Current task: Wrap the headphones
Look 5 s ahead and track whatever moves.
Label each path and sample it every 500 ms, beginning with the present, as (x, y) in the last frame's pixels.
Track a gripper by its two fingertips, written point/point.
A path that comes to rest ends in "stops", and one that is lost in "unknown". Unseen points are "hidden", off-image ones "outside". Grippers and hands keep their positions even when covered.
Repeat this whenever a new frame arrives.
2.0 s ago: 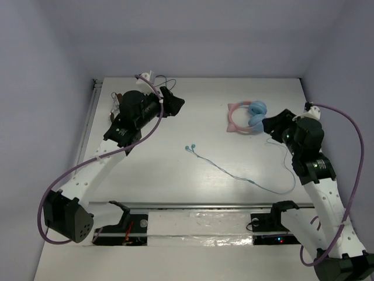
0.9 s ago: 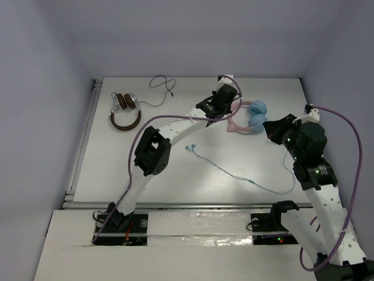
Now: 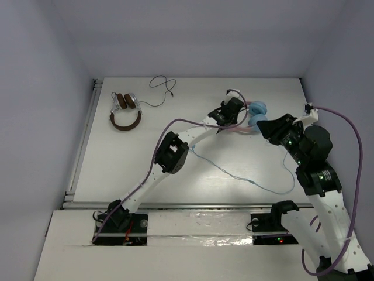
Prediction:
pink and blue cat-ear headphones: (248, 117) (237, 123) (235, 124) (221, 114) (198, 85) (187, 71) (187, 63) (188, 60) stops
robot's left gripper: (227, 117)/(232, 118) (214, 123)/(217, 124) (213, 121)/(218, 122) (210, 121)/(212, 122) (160, 65)/(162, 65) (161, 65)/(164, 65) (162, 60)/(165, 60) (162, 56)/(165, 56) (160, 54)/(162, 53) stops
robot's right gripper: (258, 121)/(260, 122) (256, 121)/(259, 122) (255, 121)/(258, 122) (253, 123)/(253, 123) (236, 105)/(245, 105) (219, 117)/(225, 112) (214, 120)/(221, 116) (220, 120)/(225, 119) (223, 121)/(225, 121) (223, 123)/(224, 123) (222, 129)/(230, 129)

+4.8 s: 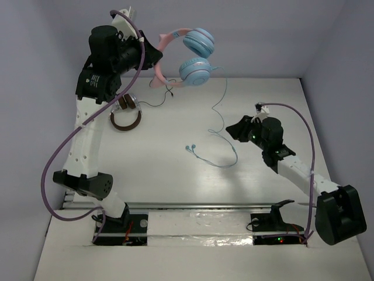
pink and blue cat-ear headphones: (185, 58) (187, 59) (182, 70) (168, 102) (185, 127) (199, 150) (200, 155) (209, 158) (217, 156) (216, 147) (214, 136)
robot's left gripper: (159, 53)/(161, 53) (159, 55)/(162, 55) (158, 52)/(160, 52) (143, 100)/(146, 100) (170, 125)/(172, 126) (181, 136)/(184, 137) (175, 141)/(177, 142) (196, 149)/(198, 150) (201, 141)/(203, 143) (199, 132)/(201, 133) (193, 122)/(195, 123)
robot's right gripper: (225, 128)/(229, 128) (216, 130)/(223, 129) (216, 123)/(216, 123) (230, 107)/(230, 107) (213, 104)/(213, 104) (213, 88)/(213, 88) (223, 81)/(223, 81) (213, 82)/(213, 82) (213, 98)/(213, 98) (222, 105)/(222, 105) (214, 113)/(214, 113)

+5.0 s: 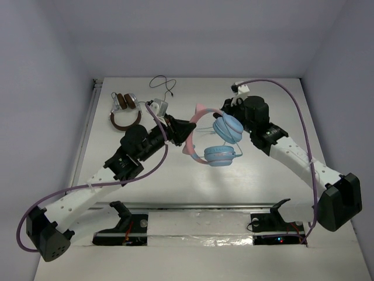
pink and blue cat-ear headphones: (214, 136) (214, 130) (212, 122) (210, 116) (206, 109) (195, 100) (180, 101) (175, 113) (179, 126) (183, 141) (186, 155)
robot's left gripper: (193, 122)/(195, 123) (192, 117)/(194, 118) (189, 112)/(191, 112) (187, 105)/(189, 106) (184, 103)/(186, 103) (169, 98)/(171, 97) (153, 104)/(155, 103) (149, 116)/(152, 115) (156, 129)/(158, 128) (165, 133)/(168, 133) (165, 146)/(167, 146)
robot's right gripper: (214, 113)/(214, 113) (204, 116)/(210, 113) (201, 123)/(209, 118) (201, 132)/(209, 128) (201, 137)/(207, 134) (204, 145)/(204, 145) (204, 152)/(204, 152) (203, 149)/(203, 149) (203, 142)/(203, 142) (194, 148)/(194, 148) (203, 139)/(203, 139)

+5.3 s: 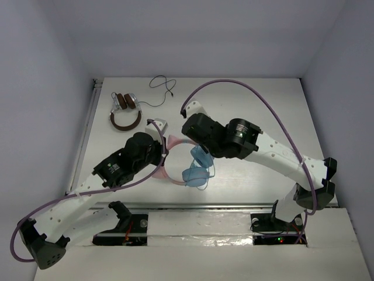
pink and blue cat-ear headphones: (186, 163) (190, 167) (194, 157) (197, 138) (199, 134) (198, 130) (194, 121) (191, 108) (182, 105) (178, 111) (180, 130)
robot's left gripper: (165, 150)/(168, 151) (171, 152)/(173, 153) (175, 140)/(177, 142) (176, 121)/(178, 122) (177, 120)/(180, 121) (177, 118)/(180, 119) (172, 108)/(175, 109) (165, 97)/(168, 98) (154, 101)/(157, 101) (151, 111)/(154, 110) (158, 125)/(161, 125)
robot's right gripper: (206, 138)/(210, 135) (218, 127)/(227, 123) (228, 124)/(228, 124) (214, 141)/(221, 140) (206, 157)/(215, 155) (205, 162)/(212, 162) (210, 162)/(210, 162) (194, 171)/(194, 171) (183, 176)/(183, 176) (179, 173)/(179, 173) (186, 159)/(186, 159)

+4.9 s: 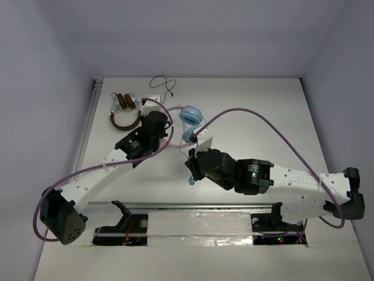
pink and blue cat-ear headphones: (180, 127) (183, 145) (185, 147) (187, 151) (190, 155) (193, 155) (192, 152) (197, 147) (202, 139) (206, 129) (213, 122)
robot's left gripper: (156, 123)/(159, 123) (163, 138)/(165, 138) (164, 140)/(167, 140) (167, 142)/(169, 143) (172, 144)/(175, 145) (176, 143)/(179, 144) (173, 139)/(175, 140) (178, 133)/(181, 134) (185, 121)/(187, 122) (186, 115)/(188, 116) (193, 112)/(195, 112)
robot's right gripper: (185, 161)/(185, 161) (195, 144)/(195, 144) (203, 124)/(203, 124) (204, 113)/(204, 113) (207, 108)/(207, 108) (215, 113)/(215, 113) (221, 123)/(221, 123) (213, 138)/(213, 138) (211, 138)/(214, 136) (212, 137)/(213, 136) (207, 143)/(208, 143)

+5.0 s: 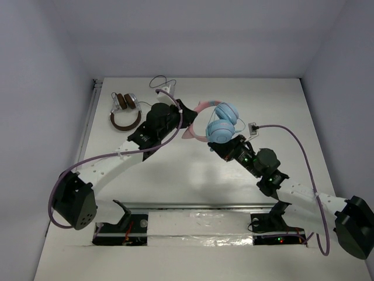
pink and blue cat-ear headphones: (213, 122) (206, 121) (203, 120) (203, 125) (202, 135) (201, 143) (213, 148) (214, 151) (205, 143) (201, 143) (200, 145)
robot's left gripper: (193, 112)/(195, 112) (189, 111)/(191, 111) (182, 109)/(184, 109) (184, 116)/(186, 115) (179, 135)/(181, 134) (180, 140)/(182, 139) (195, 138)/(197, 138) (195, 147)/(197, 148) (187, 136)/(190, 136) (182, 135)/(186, 135) (170, 131)/(190, 128)
robot's right gripper: (207, 143)/(208, 143) (205, 146)/(206, 146) (203, 150)/(203, 150) (199, 148)/(199, 148) (203, 172)/(204, 172) (216, 167)/(218, 168) (244, 148)/(247, 148) (240, 145)/(244, 145) (233, 145)/(238, 145) (225, 146)/(230, 145) (227, 142)/(241, 141)

